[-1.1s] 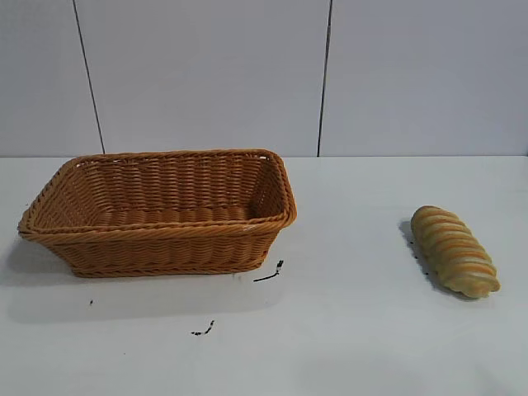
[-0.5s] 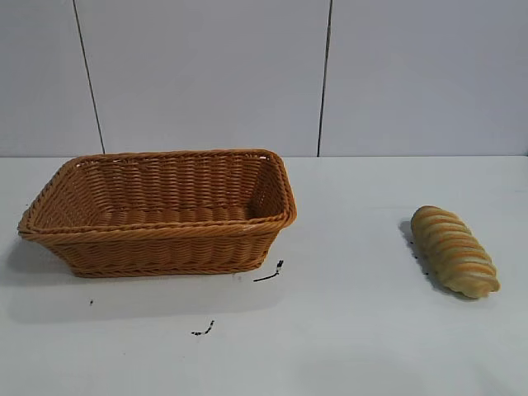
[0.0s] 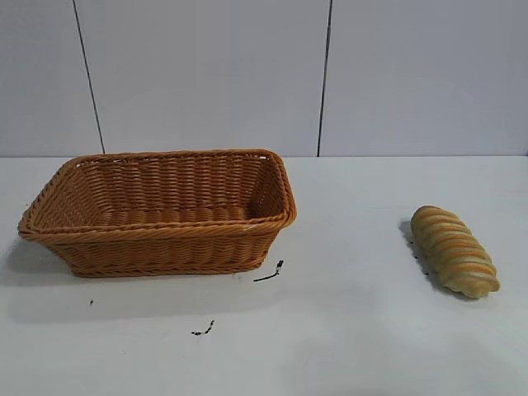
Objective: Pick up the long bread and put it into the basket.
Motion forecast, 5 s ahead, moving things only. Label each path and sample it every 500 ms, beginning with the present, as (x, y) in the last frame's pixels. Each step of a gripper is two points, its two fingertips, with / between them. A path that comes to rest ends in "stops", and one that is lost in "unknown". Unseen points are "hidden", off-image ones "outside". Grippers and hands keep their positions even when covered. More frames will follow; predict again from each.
long striped bread: (455, 251) (455, 251) (455, 251) (455, 251) (455, 251) (455, 251) (456, 245) (465, 211) (475, 176) (442, 144) (333, 115)
black robot gripper: outside outside (468, 195)/(526, 193) (420, 197)/(501, 195) (416, 206)/(495, 204) (422, 224)/(502, 223) (420, 244)/(496, 242) (435, 210)/(497, 205) (451, 176)/(498, 168) (422, 144)/(458, 133) (315, 115)/(346, 103)

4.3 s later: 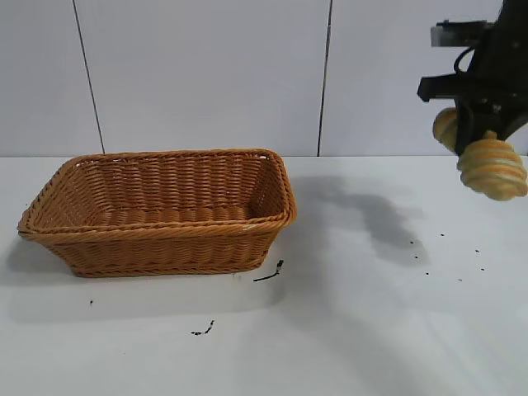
long striped bread: (481, 154) (372, 125) (263, 96) (193, 118) (167, 171) (154, 197) (146, 228) stops
black robot gripper: (460, 154)/(498, 144) (354, 126)/(386, 114) (247, 97)/(274, 84) (184, 126)/(201, 113) (165, 186)/(175, 172) (144, 198)/(162, 183) (138, 176)/(172, 159) (180, 89)/(253, 89) (337, 83)/(402, 87) (389, 59)/(461, 62) (426, 50)/(509, 57)

